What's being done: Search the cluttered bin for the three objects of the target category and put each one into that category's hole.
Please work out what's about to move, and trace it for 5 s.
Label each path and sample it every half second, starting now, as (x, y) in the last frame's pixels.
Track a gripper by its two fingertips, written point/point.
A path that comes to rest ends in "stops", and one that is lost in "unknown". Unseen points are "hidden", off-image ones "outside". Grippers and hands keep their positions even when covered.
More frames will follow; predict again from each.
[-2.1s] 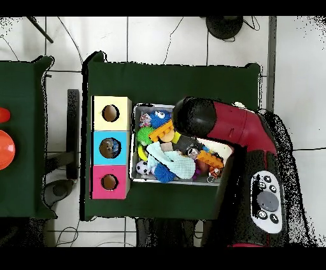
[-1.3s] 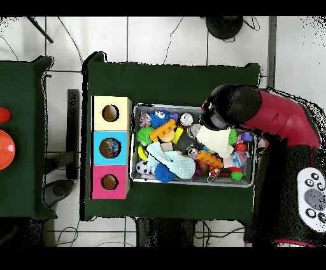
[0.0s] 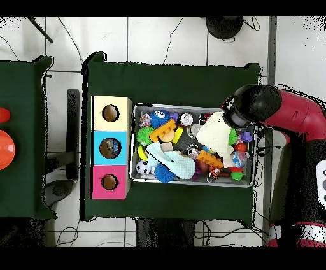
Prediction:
robot gripper: (226, 118)/(229, 115) (231, 120)/(235, 116) (230, 124)/(238, 114) (229, 132)/(239, 118) (226, 141)/(235, 126) (226, 147)/(232, 131) (227, 149)/(233, 132) (227, 150)/(232, 134) (225, 154)/(230, 137) (225, 157)/(230, 141) (227, 162)/(230, 146)

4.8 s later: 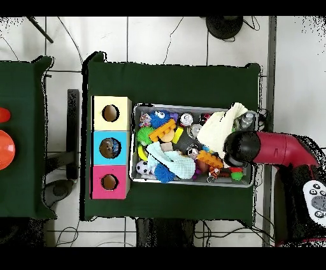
wooden cube: (228, 163) (228, 163) (228, 163) (228, 163) (228, 165) (226, 166) (225, 166) (223, 166) stops
tiger keychain: (213, 174) (213, 174) (213, 174) (212, 174) (211, 175) (209, 175) (208, 175) stops
robot gripper: (226, 159)/(230, 143) (229, 166)/(232, 149) (233, 168)/(236, 152) (235, 170)/(237, 153) (233, 171)/(236, 154) (232, 172)/(235, 156) (230, 172)/(233, 156) (227, 171)/(230, 155) (225, 170)/(229, 154) stops

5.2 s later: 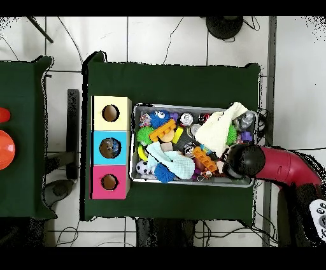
robot gripper: (225, 170)/(230, 153) (223, 169)/(227, 153) (221, 171)/(225, 155) (221, 174)/(225, 157) (220, 175)/(225, 159) (220, 174)/(226, 158) (223, 173)/(229, 157) (225, 171)/(232, 155) (225, 167)/(233, 152) (220, 165)/(228, 149) (216, 163)/(224, 148)

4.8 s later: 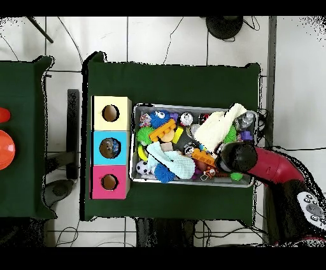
green spiky ball: (227, 133) (227, 132) (227, 132) (228, 131) (230, 128) (231, 127) (231, 127) (230, 126) (227, 127) (226, 127) hidden
robot gripper: (216, 164)/(225, 148) (215, 162)/(224, 147) (215, 161)/(223, 146) (216, 159)/(223, 144) (219, 155)/(225, 140) (220, 153)/(226, 138) (221, 153)/(227, 137) (222, 150)/(229, 135) (224, 145)/(231, 130) (225, 140)/(229, 132) (213, 130)/(215, 126)

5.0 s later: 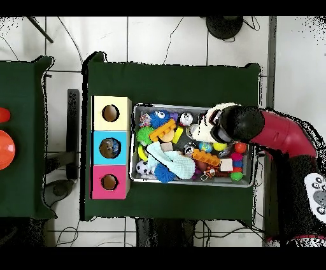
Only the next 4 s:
cream cloth: (214, 123) (206, 120) (191, 117) (185, 119) (188, 118) (190, 123) (189, 136) (188, 142) (187, 144)
robot gripper: (213, 130)/(215, 126) (191, 128)/(193, 124) (163, 136)/(166, 132) (163, 139)/(165, 135) (178, 142)/(180, 138) (183, 151)/(185, 147) (181, 166)/(183, 162) (178, 172)/(181, 167) (177, 172)/(180, 167)

